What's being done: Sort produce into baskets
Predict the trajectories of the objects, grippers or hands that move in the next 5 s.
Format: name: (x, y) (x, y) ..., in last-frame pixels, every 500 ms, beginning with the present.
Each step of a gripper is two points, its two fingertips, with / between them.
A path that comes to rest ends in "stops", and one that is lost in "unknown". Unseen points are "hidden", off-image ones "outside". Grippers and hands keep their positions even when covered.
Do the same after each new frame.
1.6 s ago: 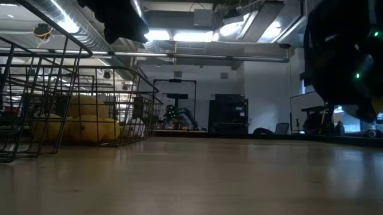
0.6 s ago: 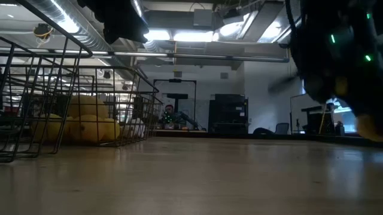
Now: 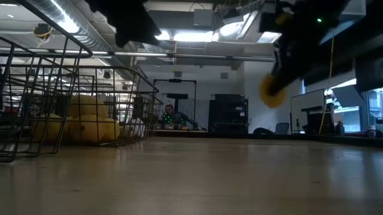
small yellow lemon: (272, 91) (249, 65) (226, 39) (203, 13) (203, 11) (195, 13) (160, 25) (118, 49) (94, 75) (83, 96) (65, 111)
robot's left gripper: (158, 42)/(159, 35) (191, 56)/(193, 44) (196, 48)/(195, 33) (200, 34)/(200, 16) (203, 22)/(201, 11) (199, 24)/(198, 13) (158, 38)/(159, 29) (104, 61)/(108, 55) (79, 81)/(85, 80) (68, 95)/(71, 98) (53, 110)/(51, 114)
robot's right gripper: (272, 92)/(270, 88) (235, 67)/(236, 66) (214, 27)/(215, 31) (204, 1)/(205, 10) (202, 1)/(203, 10) outside/(214, 15) (246, 52)/(243, 58) (257, 100)/(262, 98) (265, 117)/(272, 116) (262, 115)/(269, 115) (262, 115)/(269, 115)

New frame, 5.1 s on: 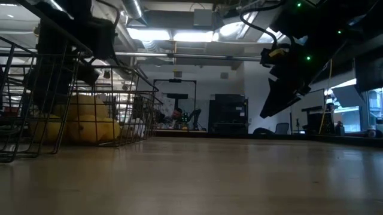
small yellow lemon: (61, 114) (52, 120) (47, 124) stops
large yellow lemon: hidden hidden hidden hidden hidden hidden hidden hidden hidden (366, 103) (273, 73)
robot's left gripper: (49, 113)/(47, 118) (46, 114)/(45, 121) (78, 95)/(77, 97) (140, 61)/(140, 54) (155, 53)/(155, 44) (159, 51)/(159, 41) (159, 51)/(159, 41) (159, 51)/(159, 41) (161, 49)/(161, 39) stops
robot's right gripper: (262, 115)/(269, 115) (262, 115)/(269, 115) (261, 115)/(268, 114) (268, 104)/(265, 111) (349, 85)/(326, 96) outside outside outside outside (365, 101)/(354, 100) (270, 69)/(264, 72)

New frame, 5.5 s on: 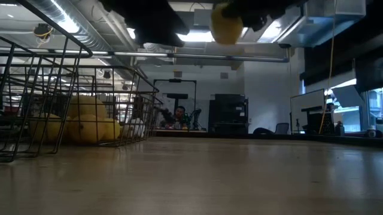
large yellow lemon: (226, 24) (221, 4) (213, 1) (206, 1) (203, 1) (203, 1) stops
robot's left gripper: (183, 46)/(187, 35) (202, 21)/(206, 5) (209, 15)/outside (211, 8)/outside (210, 11)/outside (209, 17)/outside (208, 19)/outside (208, 22)/outside (206, 24)/(207, 1) (206, 27)/outside (206, 29)/outside
robot's right gripper: (224, 18)/(221, 26) outside outside outside outside outside outside outside outside outside outside

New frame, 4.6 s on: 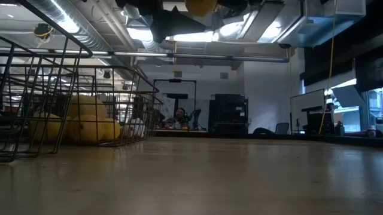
large yellow lemon: (200, 3) (200, 2) (200, 3) (198, 6) (183, 15) (145, 33) (109, 58) (91, 76) (72, 93) (64, 105) (65, 108)
robot's left gripper: (206, 28)/outside (206, 29)/outside (209, 17)/outside (208, 19)/outside (197, 36)/(200, 17) (148, 55)/(152, 44) (91, 79)/(99, 77) (56, 95)/(65, 97) (48, 106)/(56, 110) (48, 105)/(59, 110) (78, 83)/(87, 82)
robot's right gripper: outside outside outside outside outside/(224, 9) (251, 69)/(244, 75) (252, 124)/(249, 120) (250, 125)/(246, 124) stops

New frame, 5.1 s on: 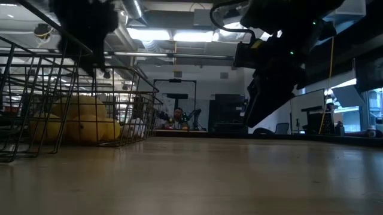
orange fruit: hidden hidden hidden hidden hidden hidden hidden (358, 127) (307, 102) (273, 82) (238, 61)
robot's left gripper: (91, 79)/(100, 75) (140, 57)/(146, 43) (143, 61)/(149, 48) (143, 61)/(148, 49) (143, 61)/(148, 49) (142, 61)/(147, 50) (142, 61)/(147, 50) (143, 61)/(148, 49) (158, 45)/(165, 27) (183, 36)/(194, 13) (199, 47)/(212, 24)
robot's right gripper: (249, 124)/(245, 123) (295, 94)/(279, 102) outside outside outside outside outside outside/(376, 131) (289, 91)/(284, 82) (243, 69)/(245, 60) (226, 58)/(228, 51)

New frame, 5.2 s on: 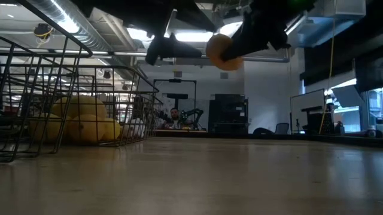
orange fruit: (224, 53) (219, 49) (216, 47) (215, 50) (188, 60) (154, 71) (121, 82) (122, 103) (124, 110) (124, 111) (121, 125)
robot's left gripper: (202, 53)/(216, 31) (205, 56)/(219, 34) (206, 54)/(219, 33) (208, 52)/(217, 38) (181, 42)/(188, 28) (122, 52)/(127, 43) (117, 78)/(122, 76) (117, 100)/(120, 102) (123, 106)/(121, 110) stops
robot's right gripper: (225, 57)/(227, 51) (219, 51)/(221, 44) (217, 48)/(219, 41) (215, 48)/(220, 42) (240, 73)/(242, 62) (258, 113)/(258, 104) (264, 143)/(264, 139) (262, 146)/(262, 144) stops

